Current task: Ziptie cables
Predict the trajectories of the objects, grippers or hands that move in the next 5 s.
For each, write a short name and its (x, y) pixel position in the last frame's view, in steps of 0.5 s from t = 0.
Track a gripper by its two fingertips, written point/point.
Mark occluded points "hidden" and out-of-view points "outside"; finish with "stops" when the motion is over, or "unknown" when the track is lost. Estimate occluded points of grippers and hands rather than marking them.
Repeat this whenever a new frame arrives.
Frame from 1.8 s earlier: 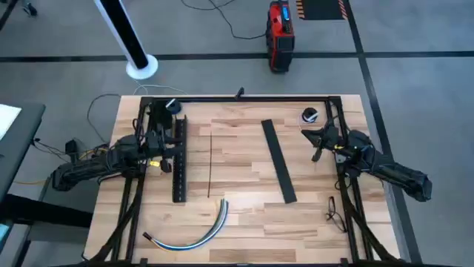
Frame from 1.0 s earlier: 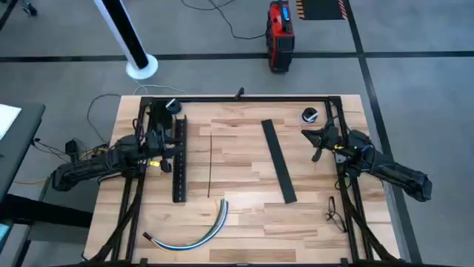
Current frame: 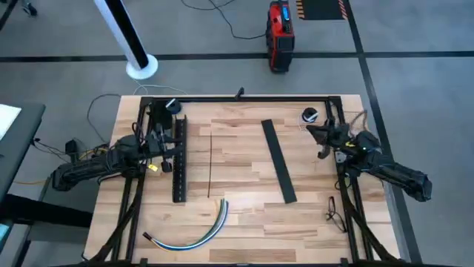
multicolored cable bundle: (196, 234) (196, 234) (196, 234) (196, 234) (196, 234) (196, 234) (196, 234) (196, 234) (196, 233) (205, 227) (222, 218)
right gripper: (306, 128)/(307, 125) (305, 131)/(307, 129) (284, 133)/(284, 131) (258, 161)/(259, 158) (238, 190)/(238, 185) (228, 209)/(225, 202) (223, 222)/(217, 213) (220, 228)/(213, 220) (218, 226)/(212, 221) (223, 222)/(220, 219) (237, 217)/(234, 214)

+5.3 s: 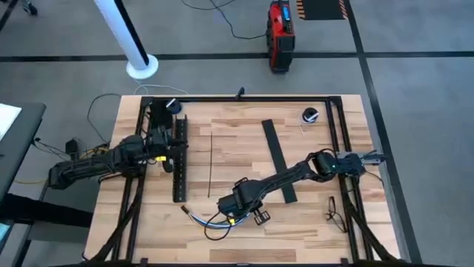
thin black zip tie: (210, 165) (210, 165) (210, 165) (210, 165) (210, 165) (210, 165) (214, 166) (218, 166) (222, 166) stops
right gripper: (242, 214)/(239, 211) (241, 216)/(236, 209) (235, 218)/(230, 210) (228, 221)/(224, 210) (216, 186)/(214, 177) (212, 168)/(211, 162) (215, 168)/(214, 163) (219, 168)/(218, 164) (223, 168)/(222, 164) (225, 171)/(224, 166) (225, 189)/(223, 182)

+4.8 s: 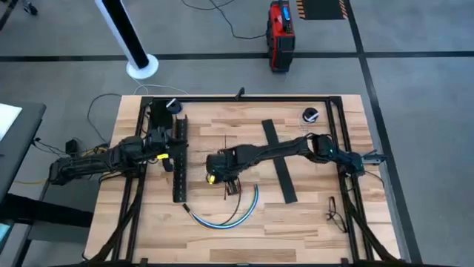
left gripper: (189, 146)/(188, 143) (189, 147)/(188, 144) (189, 152)/(189, 147) (190, 154)/(190, 150) stops
right gripper: (224, 176)/(223, 169) (226, 209)/(223, 201) (224, 227)/(220, 217) (223, 232)/(220, 221) (222, 232)/(220, 223) (221, 231)/(219, 223) (218, 229)/(217, 222) (211, 225)/(212, 216) (205, 220)/(208, 211) (202, 218)/(207, 209) (201, 215)/(206, 209)

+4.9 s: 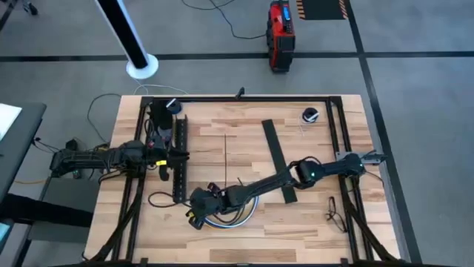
multicolored cable bundle: (229, 212) (230, 212) (234, 212) (238, 212) (244, 195) (247, 180) (247, 176) stops
right gripper: (201, 216)/(207, 208) (201, 214)/(205, 209) (206, 211)/(209, 207) (210, 208)/(213, 205) (216, 178)/(219, 176) (215, 155)/(218, 153) (214, 151)/(217, 149) (213, 156)/(216, 154) (214, 155)/(220, 154) (218, 151)/(225, 151) (224, 148)/(230, 148)

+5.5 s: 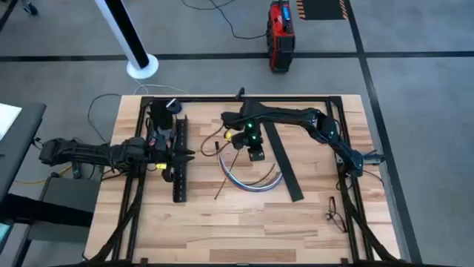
left gripper: (196, 158)/(196, 152) (198, 162)/(198, 158) (201, 165)/(201, 164) (211, 176)/(211, 174) (217, 183)/(217, 180) (218, 187)/(218, 184) (218, 191)/(219, 185) (221, 192)/(222, 183) stops
right gripper: (231, 145)/(236, 145) (245, 152)/(248, 151) (258, 158)/(261, 156) (257, 157)/(260, 155) (257, 158)/(260, 156) (258, 158)/(261, 156) (259, 158)/(262, 157) stops

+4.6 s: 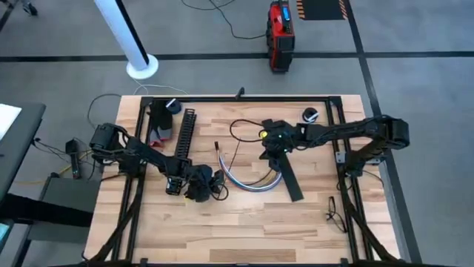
left gripper: (220, 191)/(222, 184) (222, 191)/(224, 187) (223, 190)/(224, 187) (223, 188)/(225, 184) (224, 186)/(225, 182) (224, 191)/(226, 178) (223, 193)/(226, 175) (224, 182)/(221, 174) (224, 150)/(222, 148) (218, 125)/(217, 123) (216, 118)/(215, 116)
right gripper: (259, 159)/(262, 157) (259, 162)/(262, 161) (259, 164)/(262, 162) (259, 164)/(262, 162) (259, 164)/(262, 162) (258, 164)/(261, 162) (258, 165)/(261, 164) (255, 169)/(258, 167) (253, 170)/(256, 169) (242, 181)/(246, 179) (233, 192)/(237, 190)

